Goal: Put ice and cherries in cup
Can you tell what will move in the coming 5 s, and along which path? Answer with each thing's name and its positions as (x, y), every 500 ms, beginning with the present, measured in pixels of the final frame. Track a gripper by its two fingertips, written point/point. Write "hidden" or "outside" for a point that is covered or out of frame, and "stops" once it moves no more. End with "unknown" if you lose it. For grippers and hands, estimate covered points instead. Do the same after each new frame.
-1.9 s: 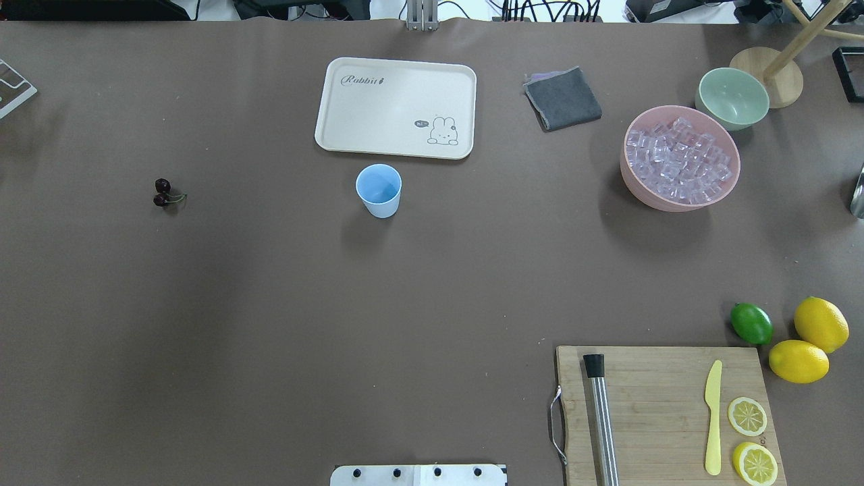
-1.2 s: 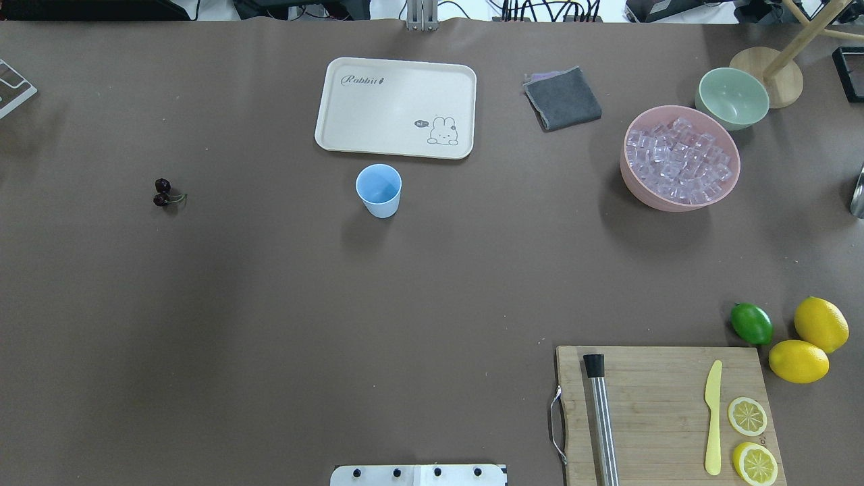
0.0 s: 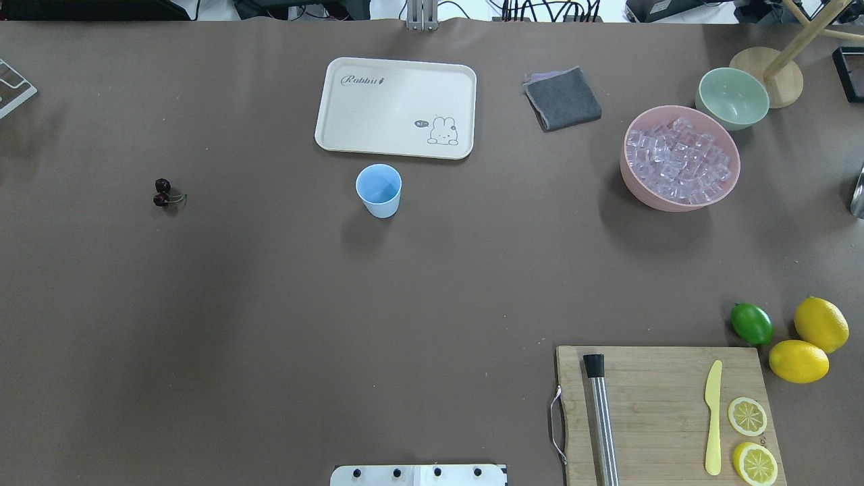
clear ice cube: (671, 171) (671, 171) (671, 171) (671, 171) (671, 171) (671, 171) (671, 171) (668, 169) (668, 147) (593, 136) hidden
robot's right gripper: outside (793, 144)/(835, 121) (727, 155)/(762, 129) (669, 156)/(705, 130) (666, 168)/(697, 146) (666, 171)/(693, 153) (668, 172)/(683, 163) (666, 173)/(677, 168) (664, 147)/(675, 143) (610, 124)/(623, 121) (476, 147)/(490, 147)

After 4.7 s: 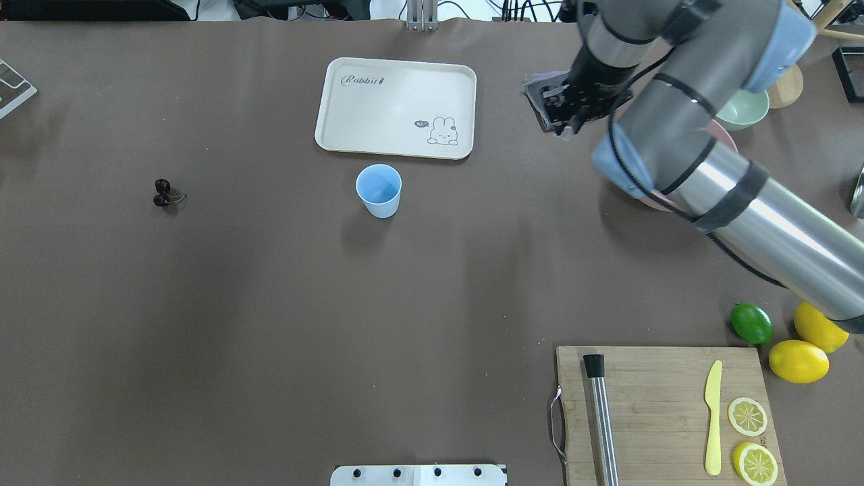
clear ice cube: (564, 132) hidden hidden hidden (381, 196) stops
robot's right gripper: (560, 130)/(573, 129) (431, 156)/(446, 158) (376, 173)/(391, 174) (369, 173)/(401, 176) (474, 177)/(527, 172) (639, 183)/(688, 167) (671, 190)/(716, 177) (667, 189)/(708, 179) (659, 193)/(700, 185) (657, 192)/(689, 186) (651, 184)/(675, 179)

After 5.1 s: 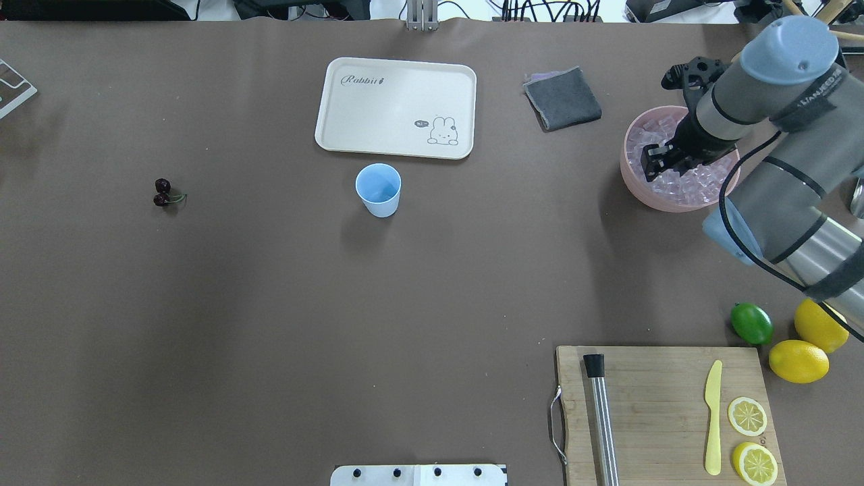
clear ice cube: (649, 173) (540, 162) (431, 153) (370, 180) (368, 185) (374, 186) stops
robot's left gripper: outside outside outside outside outside outside outside outside (66, 136)/(120, 138) (136, 192)/(183, 195) (148, 203)/(186, 207)
robot's right gripper: (647, 176)/(671, 172) (567, 139)/(595, 137) (418, 156)/(445, 160) (358, 180)/(384, 185) (360, 179)/(386, 182) (361, 179)/(398, 183) (413, 142)/(465, 147) (598, 78)/(648, 78) outside outside outside

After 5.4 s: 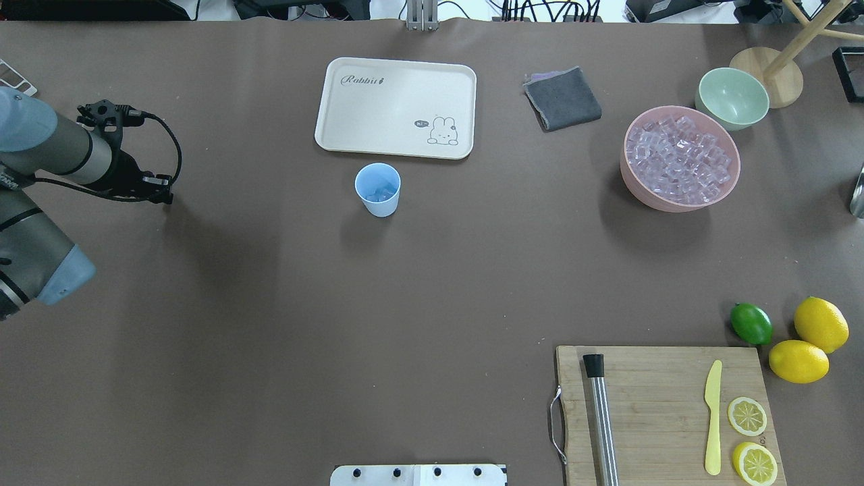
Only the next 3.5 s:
pair of dark cherries: (162, 192) (190, 166) (273, 139) (380, 178) stops
robot's left gripper: (158, 200)/(174, 201) (193, 163)/(204, 164) (307, 151)/(317, 149) (374, 183)/(385, 180) (381, 189)/(393, 186) (330, 169)/(380, 155) (128, 98)/(179, 87) outside

